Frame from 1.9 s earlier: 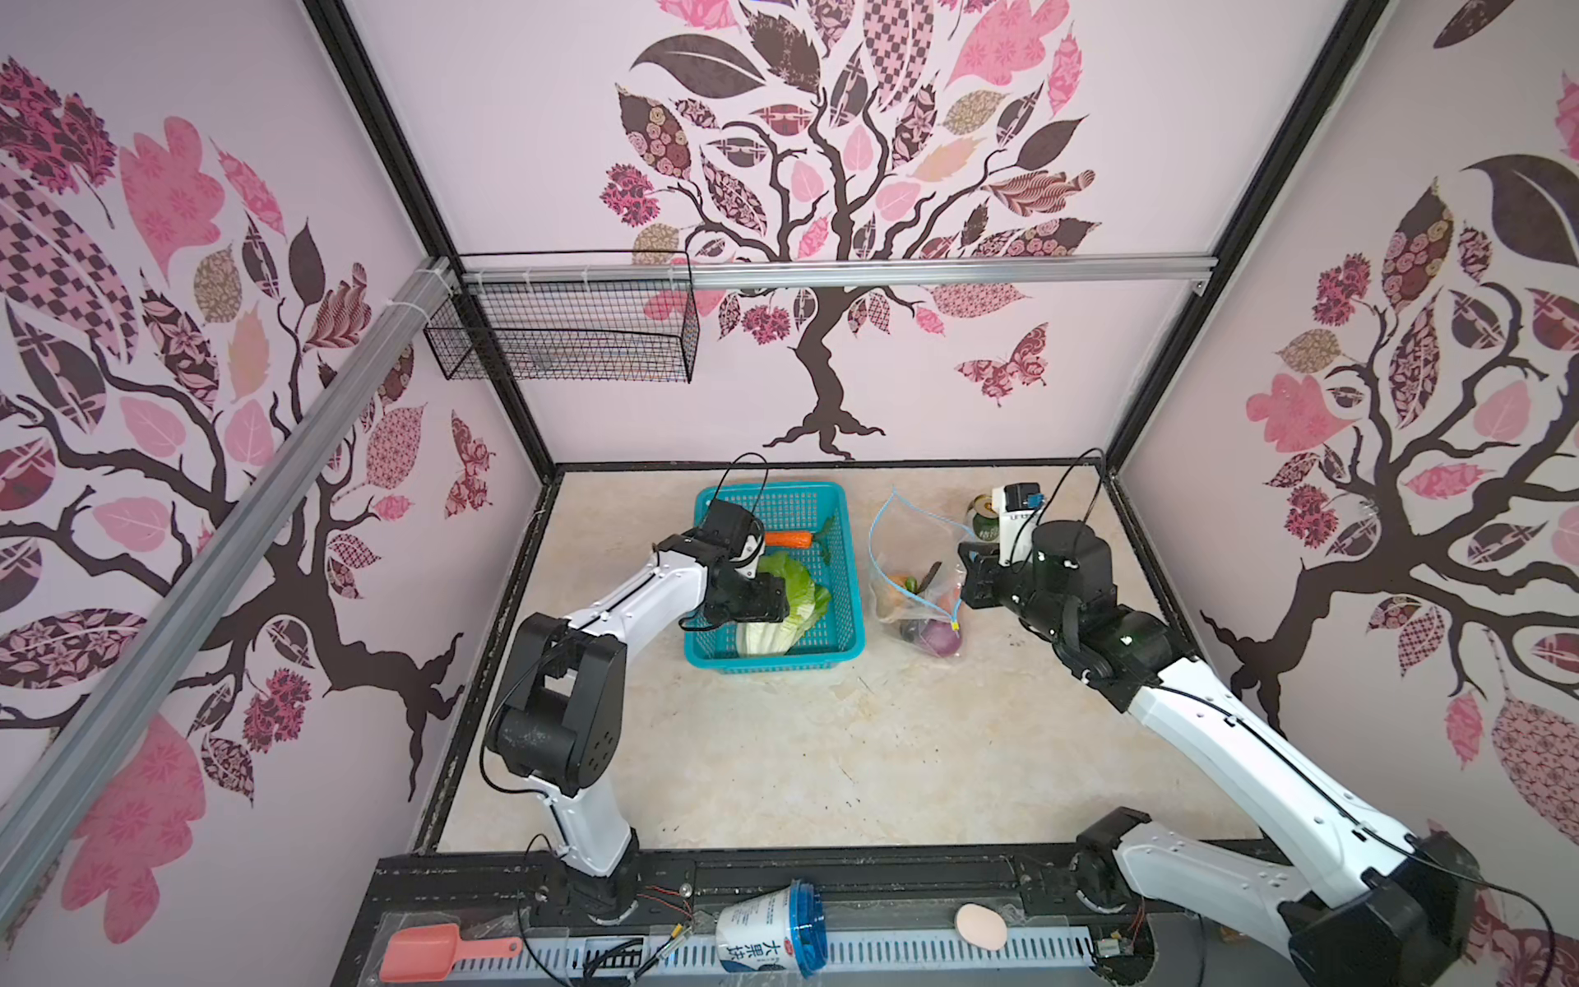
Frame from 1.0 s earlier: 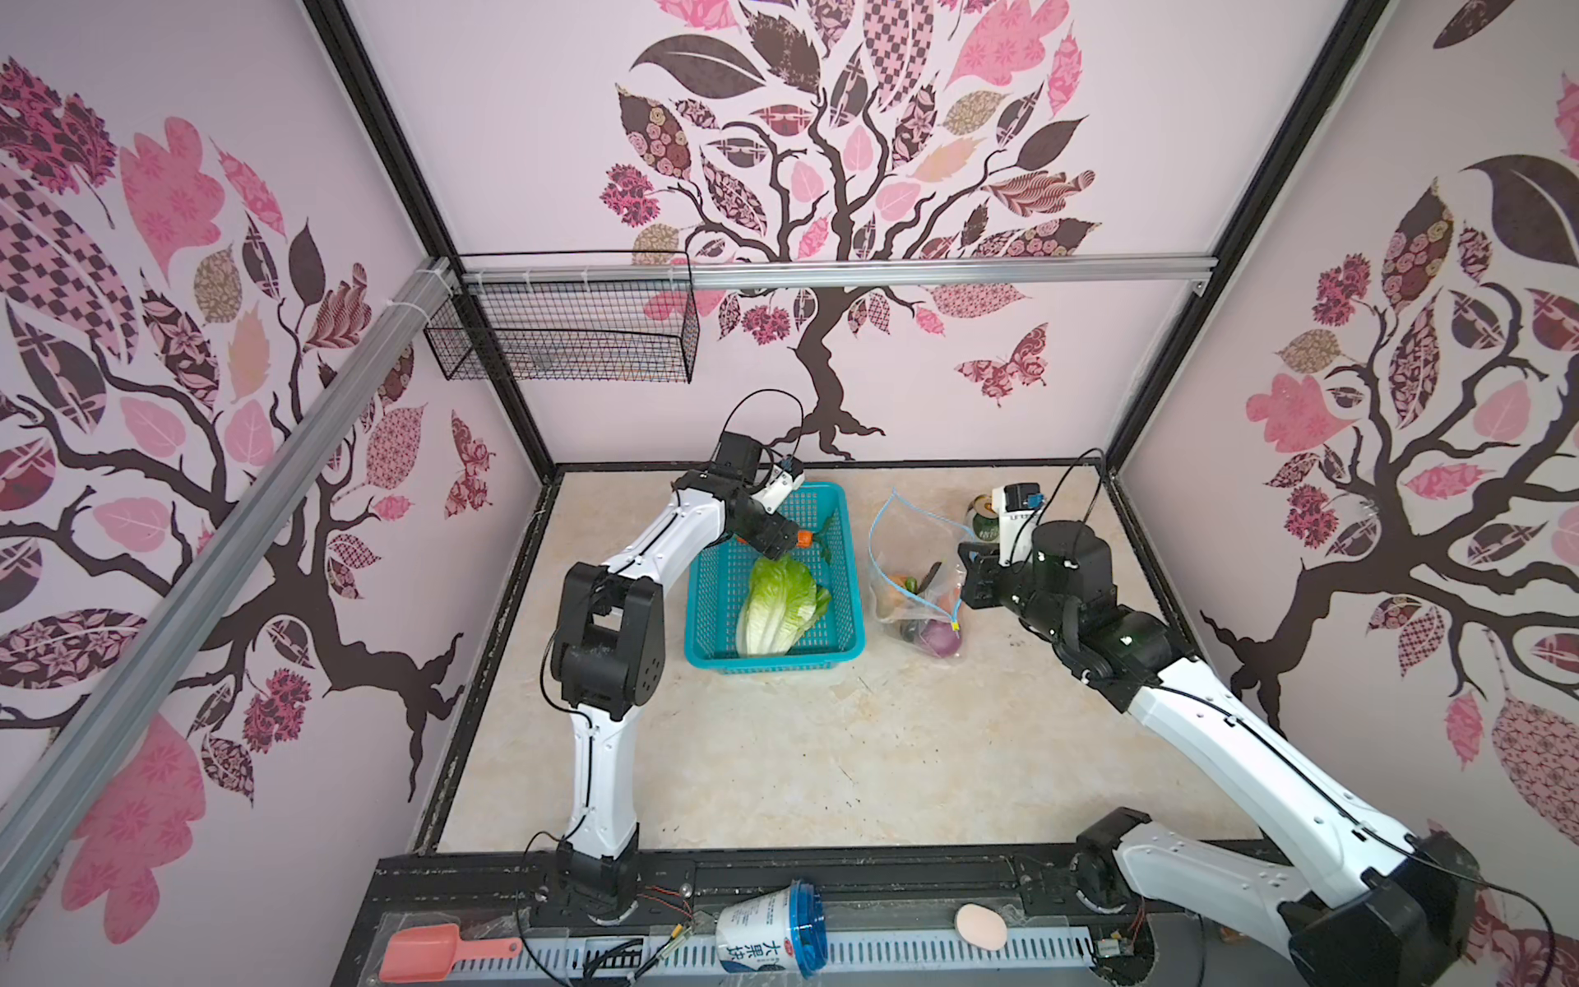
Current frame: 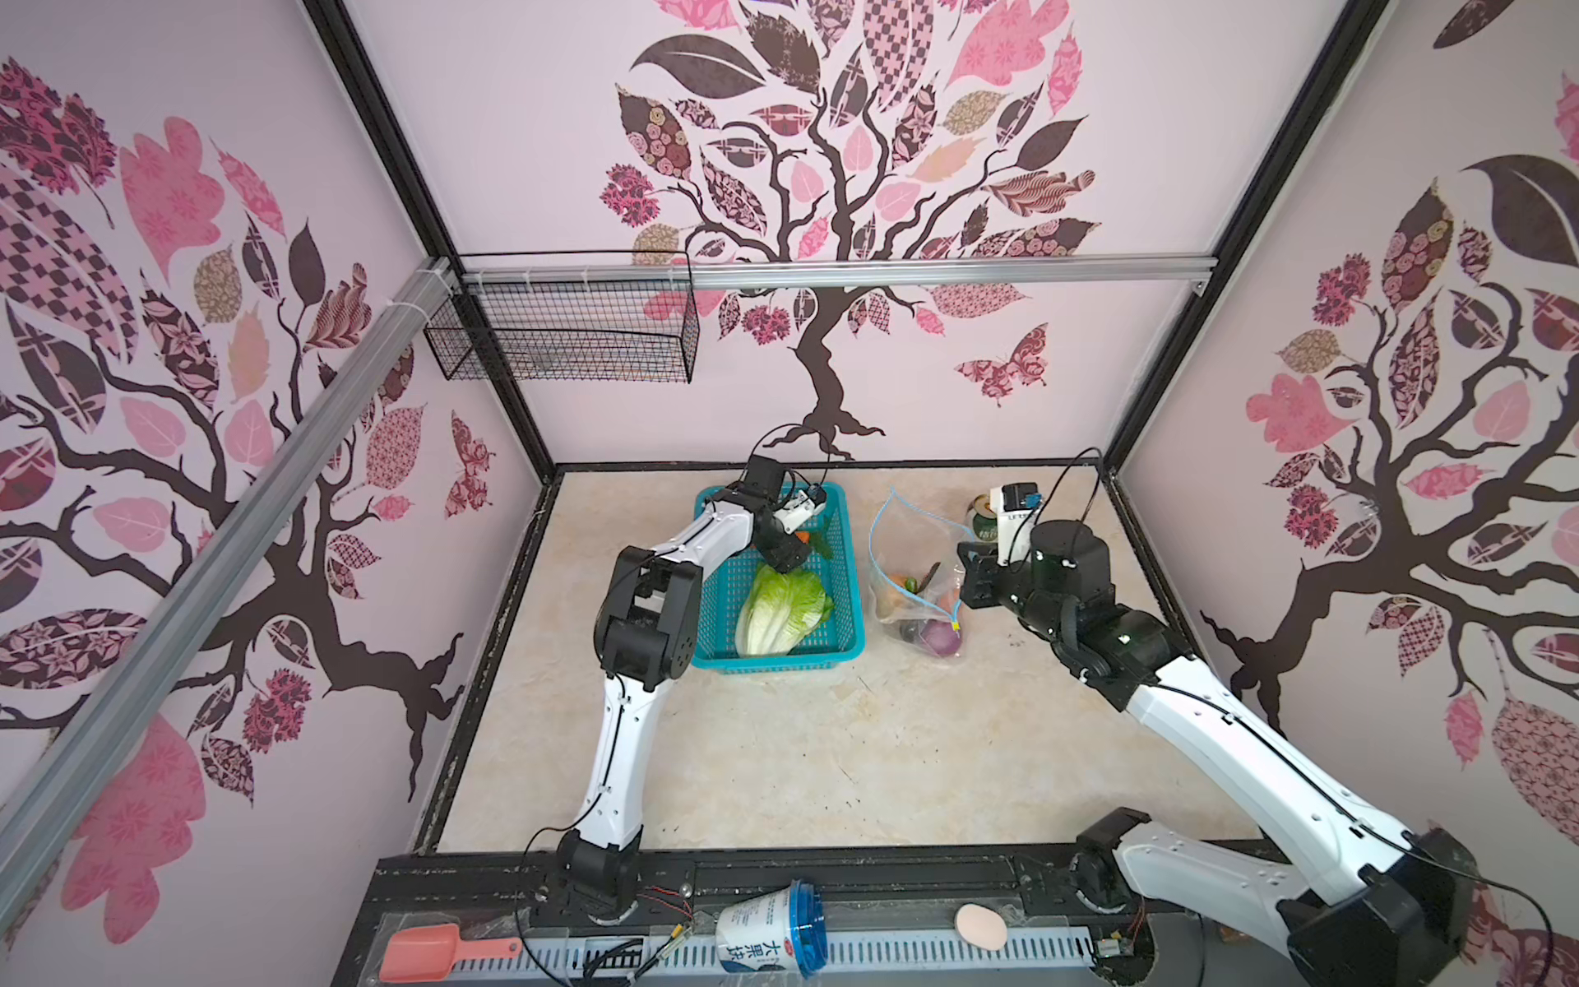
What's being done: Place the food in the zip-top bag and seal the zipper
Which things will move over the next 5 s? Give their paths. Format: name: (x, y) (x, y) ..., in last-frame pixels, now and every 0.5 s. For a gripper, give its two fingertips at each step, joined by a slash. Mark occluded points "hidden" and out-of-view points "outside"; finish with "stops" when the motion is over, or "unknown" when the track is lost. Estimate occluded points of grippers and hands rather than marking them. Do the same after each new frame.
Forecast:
orange carrot with green leaves: (785, 540) (777, 543) (781, 499) (806, 462) (860, 462) (886, 499) (898, 554) (913, 590) stops
robot's left gripper: (773, 526)/(799, 558) (773, 530)/(788, 546) (778, 503)/(784, 509) (786, 455)/(795, 459) (844, 443)/(853, 448) (886, 500)/(895, 503) (879, 523)/(899, 529) (857, 524)/(891, 532) (831, 549)/(849, 550) (883, 504)/(885, 504) (861, 519)/(892, 519)

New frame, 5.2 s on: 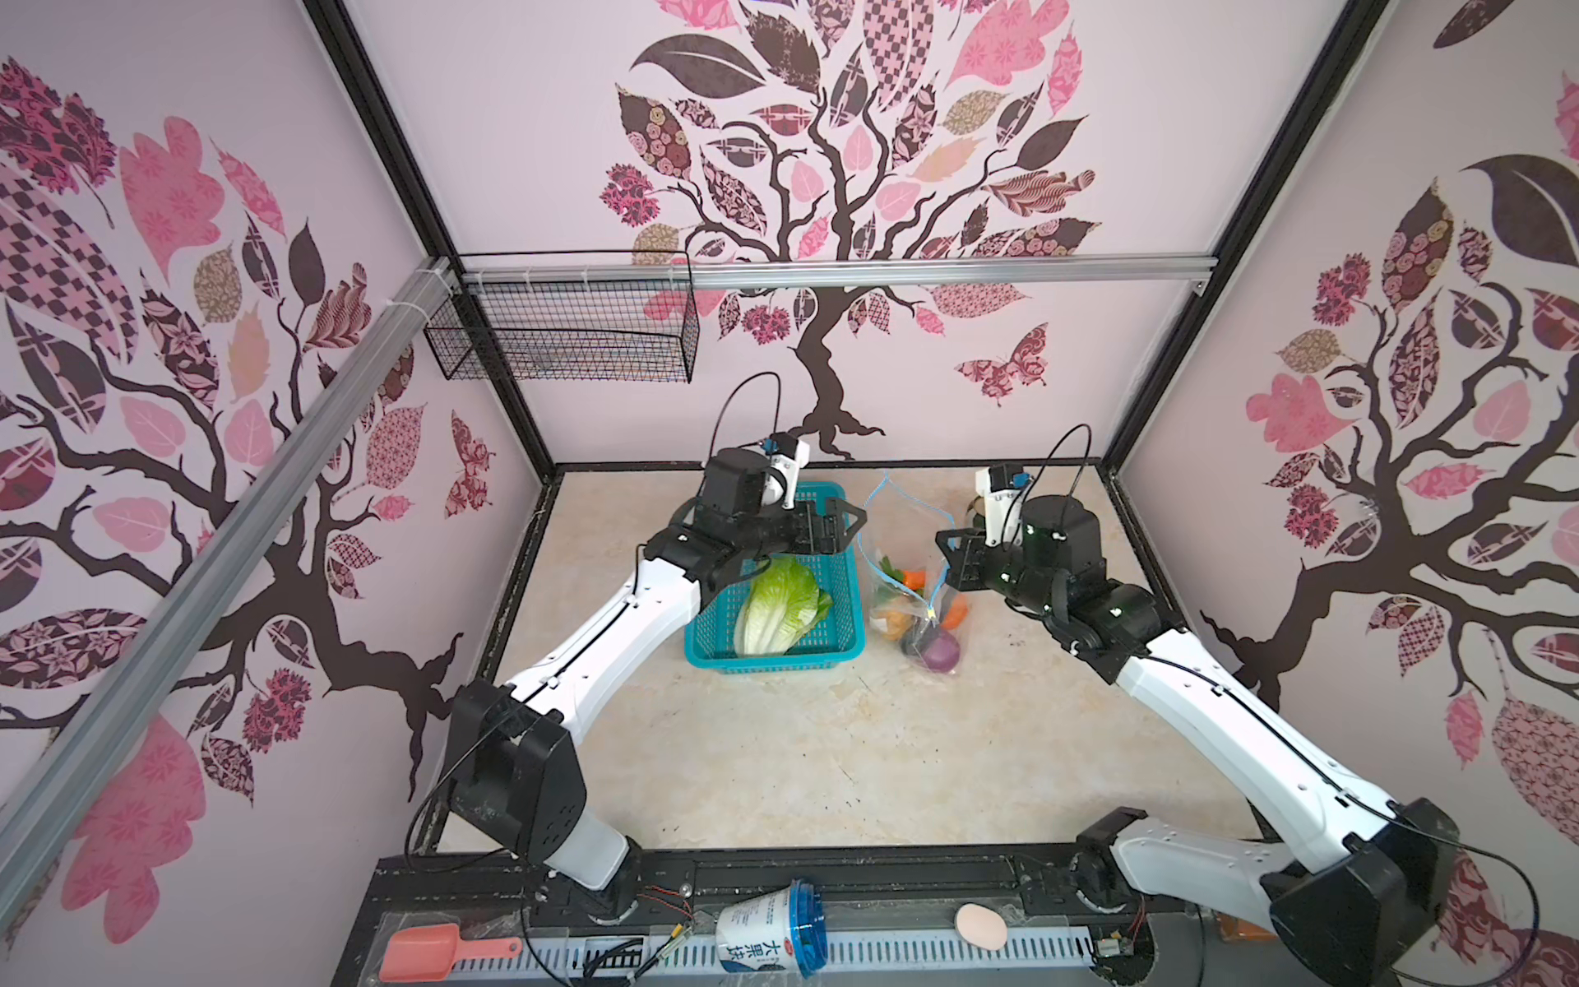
green napa cabbage: (780, 605) (780, 605) (780, 605) (785, 604) (788, 590) (792, 523) (823, 485) (870, 490) (918, 496) (912, 514) (906, 532)
robot's left gripper: (814, 516)/(863, 517) (732, 567)/(786, 567) (740, 597)/(790, 597) (759, 619)/(809, 622) (772, 612)/(799, 613) (765, 512)/(793, 510) (803, 464)/(828, 464) (882, 466)/(903, 474) (893, 496)/(916, 506) (881, 519)/(905, 528) (878, 535)/(934, 557)

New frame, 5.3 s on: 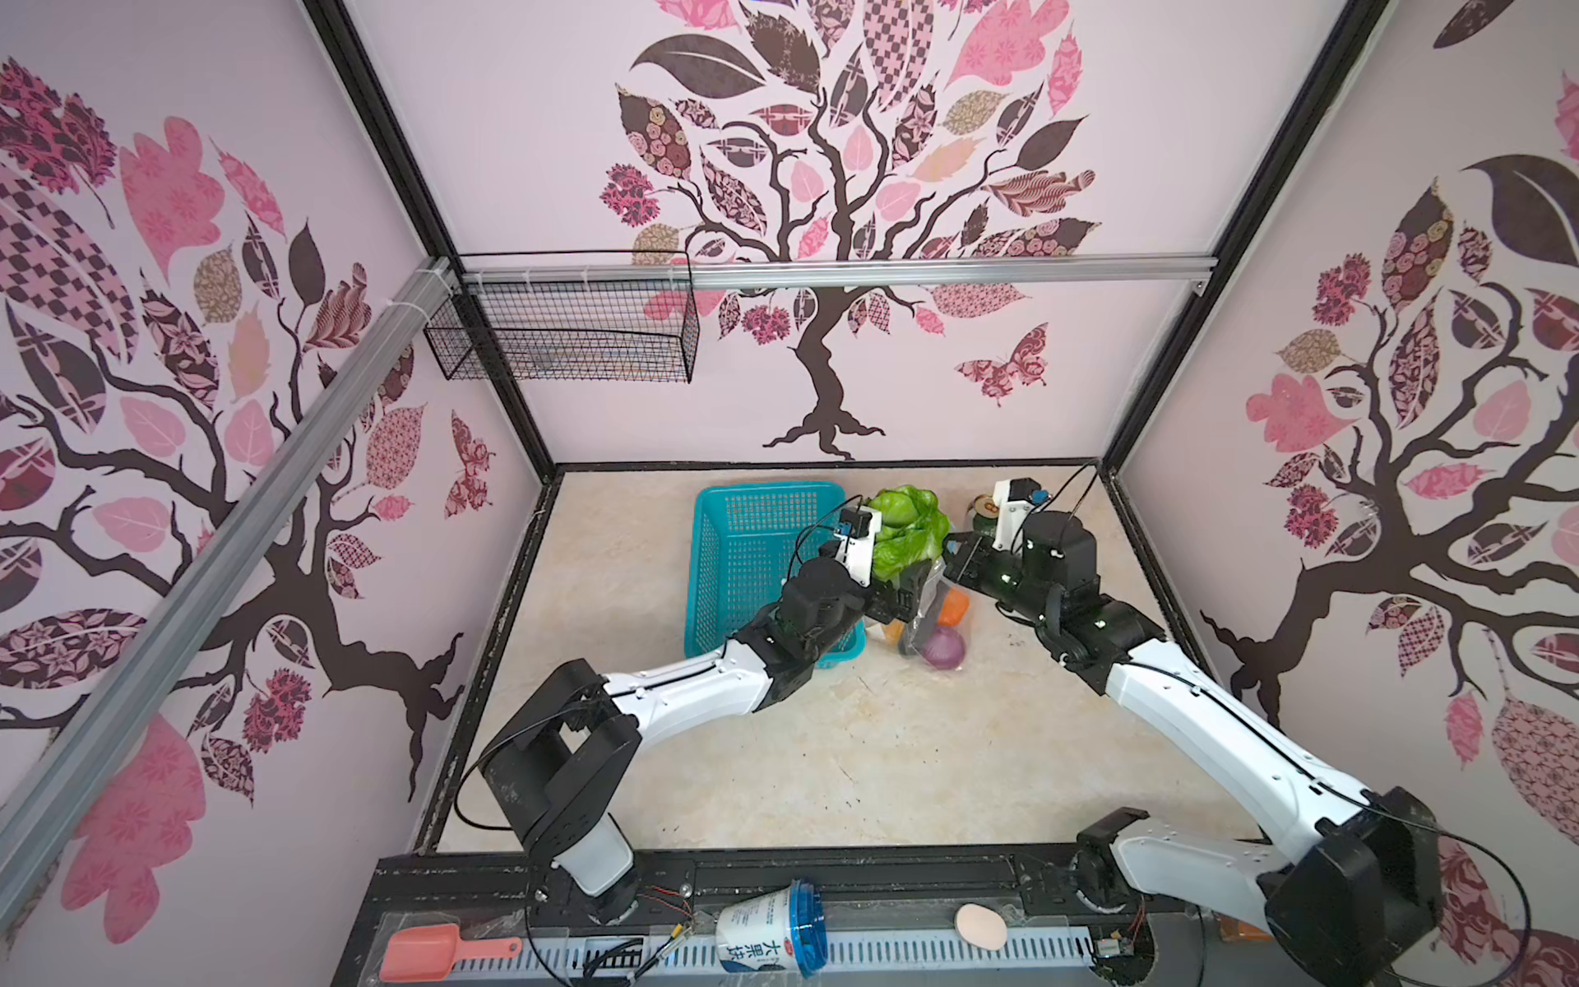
clear zip-top bag with blue zipper: (915, 592) (913, 594) (908, 597) (905, 597) (905, 597) (905, 597) (905, 597) (907, 583) (908, 565) stops
purple onion: (943, 649) (941, 646) (941, 646) (944, 648) (945, 649) (945, 649) (945, 649) hidden hidden hidden (903, 644)
robot's left gripper: (871, 542)/(929, 563) (866, 548)/(923, 571) (836, 552)/(895, 572) (784, 531)/(839, 535) (792, 561)/(816, 560) (813, 573)/(834, 571) (817, 572)/(840, 569) (826, 575)/(842, 573) (844, 560)/(845, 560) (853, 507)/(855, 507) (869, 506)/(871, 506)

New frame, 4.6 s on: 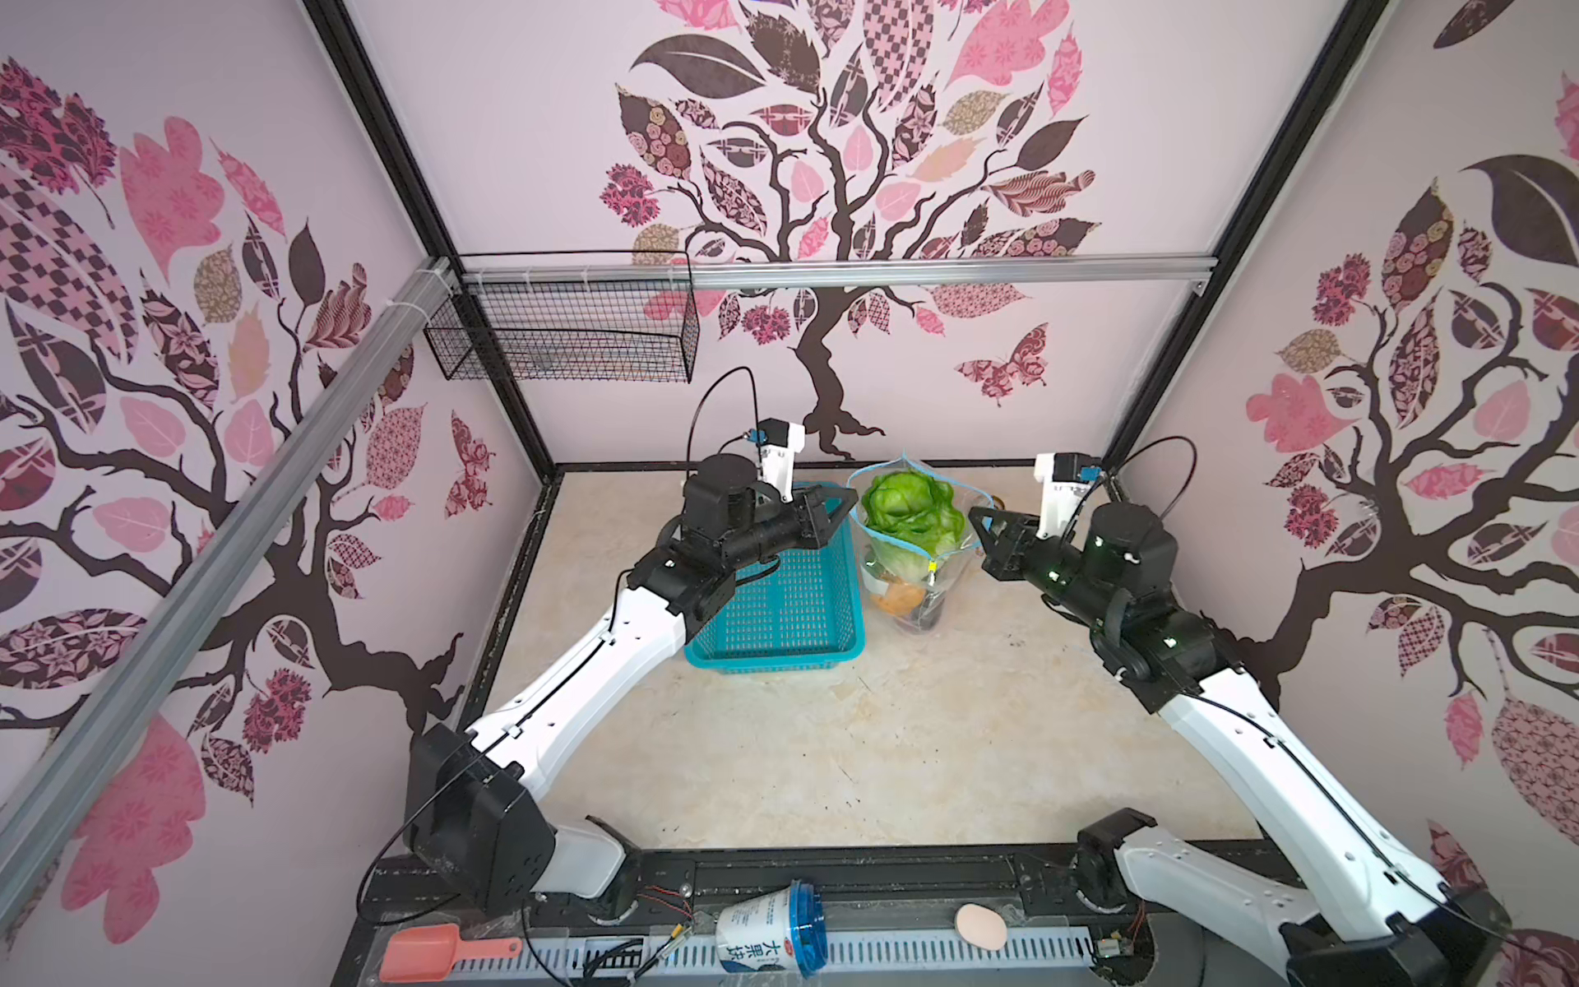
green napa cabbage: (910, 521) (910, 545) (910, 556) (910, 558) (910, 558) (910, 558) (908, 558) (905, 558) (907, 558) (908, 558) (921, 561)
teal plastic basket: (775, 577) (775, 577) (775, 577) (775, 577) (772, 577) (751, 577) (694, 573) (678, 572) stops
yellow-brown potato: (901, 597) (894, 618) stops
dark eggplant: (930, 607) (930, 628) (934, 640) stops
robot's left gripper: (854, 496)/(856, 496) (870, 510)/(871, 510) (871, 510)/(873, 510) (737, 496)/(787, 491) (665, 544)/(720, 539) (609, 569)/(664, 558) (549, 569)/(605, 547) (707, 508)/(765, 509) (843, 585)/(892, 605) (902, 600)/(944, 625) (934, 584)/(936, 585)

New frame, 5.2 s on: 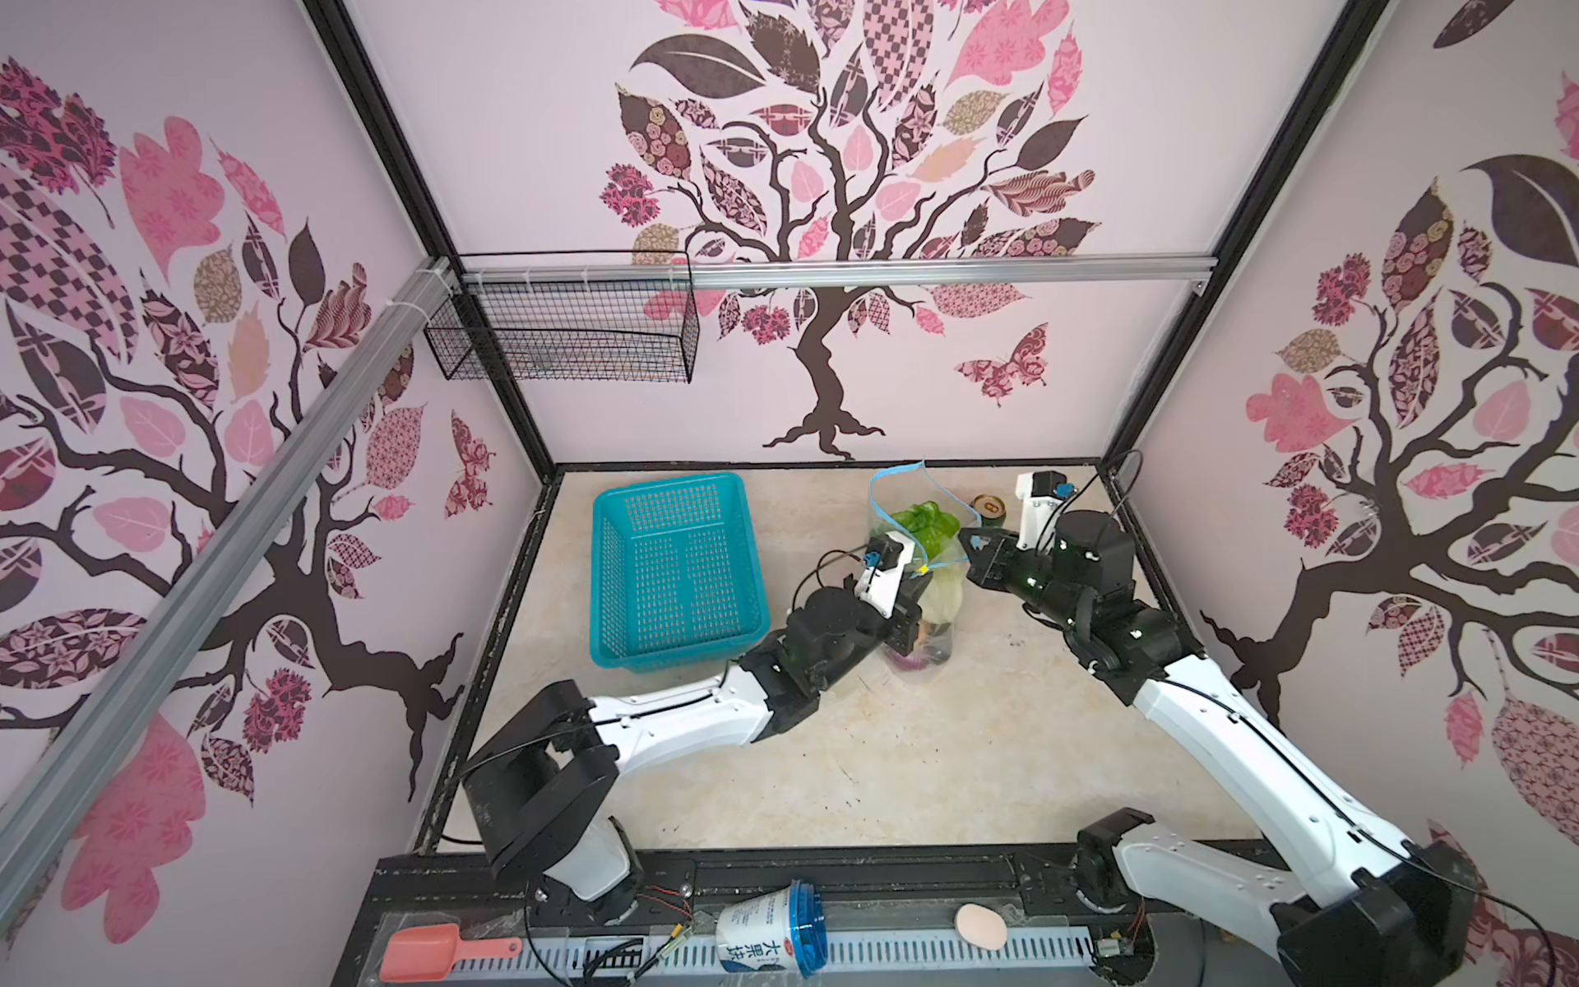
green napa cabbage: (928, 563) (918, 605) (908, 612) (903, 615) (902, 618) (903, 619) (903, 619) (903, 619) (896, 616) (888, 609) (864, 597)
clear zip-top bag with blue zipper: (918, 570) (915, 600) (896, 607) (891, 615) (888, 620) (888, 622) (888, 621) (888, 619) (880, 616) (873, 609) (866, 585)
purple onion: (908, 654) (893, 703) (844, 676) (842, 679) (841, 682) (841, 683) (841, 682) (839, 679) (830, 672) (824, 664) hidden
yellow-brown potato: (896, 624) (888, 661) (854, 644) (851, 647) (850, 650) (851, 651) (851, 650) (851, 647) (842, 640) (834, 634) (817, 577)
dark eggplant: (938, 644) (925, 691) (883, 683) (880, 687) (878, 689) (878, 691) (878, 690) (876, 689) (867, 684) (859, 676) (802, 622)
robot's left gripper: (927, 572)/(929, 574) (893, 552)/(894, 554) (877, 556)/(878, 558) (858, 551)/(860, 553) (864, 563)/(865, 565) (864, 564)/(865, 566) (861, 561)/(862, 563) (862, 552)/(863, 554) (856, 547)/(857, 549) (847, 537)/(848, 539) (839, 504)/(840, 505)
robot's right gripper: (962, 532)/(962, 532) (947, 531)/(952, 532) (922, 523)/(967, 503) (883, 549)/(901, 507) (852, 545)/(856, 506) (854, 550)/(854, 537) (855, 550)/(855, 545) (862, 553)/(863, 548) (864, 547)/(865, 542) (871, 540)/(872, 536) (894, 536)/(896, 532)

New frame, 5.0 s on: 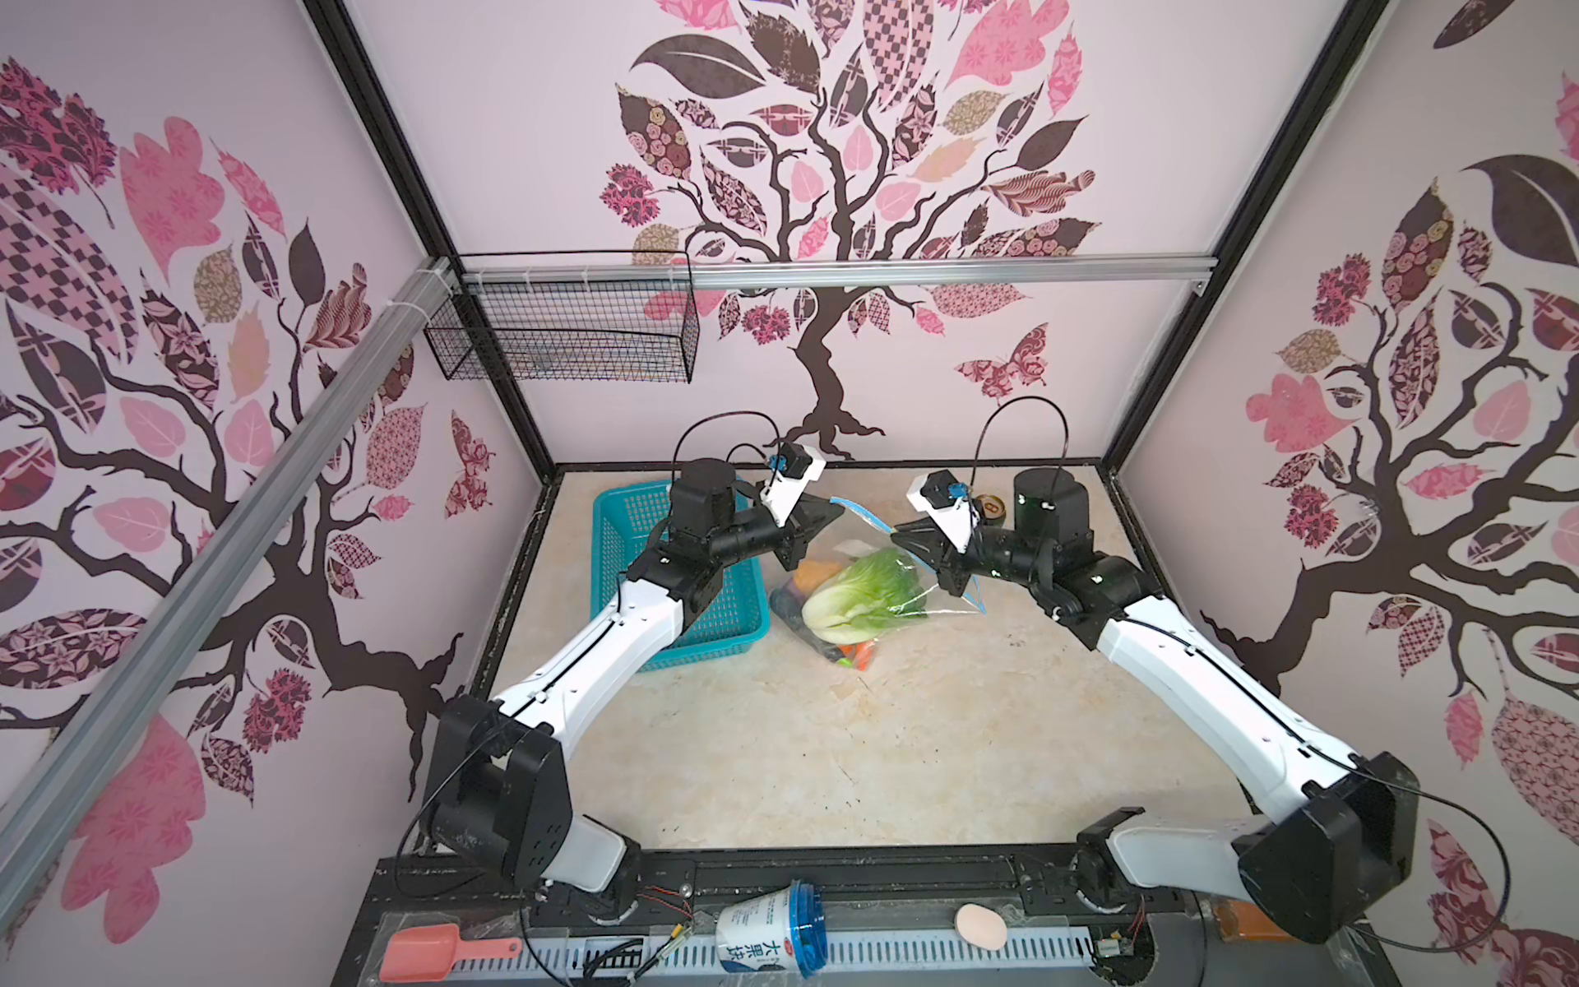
green napa cabbage: (864, 597) (864, 595) (860, 595) (859, 595) (860, 597) (864, 603) (866, 605) (872, 605) (886, 607) (900, 608) (908, 609)
clear zip-top bag with blue zipper: (866, 585) (861, 582) (859, 582) (859, 582) (860, 585) (866, 591) (871, 595) (875, 597) (886, 602) (897, 607) (903, 609)
dark eggplant: (802, 622) (809, 624) (807, 624) (807, 624) (808, 625) (812, 627) (812, 627) (817, 621) (831, 607) (845, 593) (854, 585)
robot's left gripper: (839, 504)/(840, 505) (825, 494)/(827, 495) (815, 486)/(816, 487) (813, 487)/(815, 488) (816, 491)/(818, 492) (842, 508)/(843, 510) (844, 510)/(846, 512) (848, 513)/(849, 514) (819, 481)/(864, 524) (735, 430)/(800, 448) (708, 439)/(774, 445)
robot's right gripper: (894, 536)/(896, 532) (909, 551)/(912, 548) (929, 576)/(932, 573) (948, 597)/(952, 594) (951, 601)/(955, 598) (912, 562)/(940, 538) (893, 562)/(893, 562) (896, 564)/(923, 544) (914, 573)/(914, 573) (959, 606)/(960, 606) (978, 584)/(1036, 596)

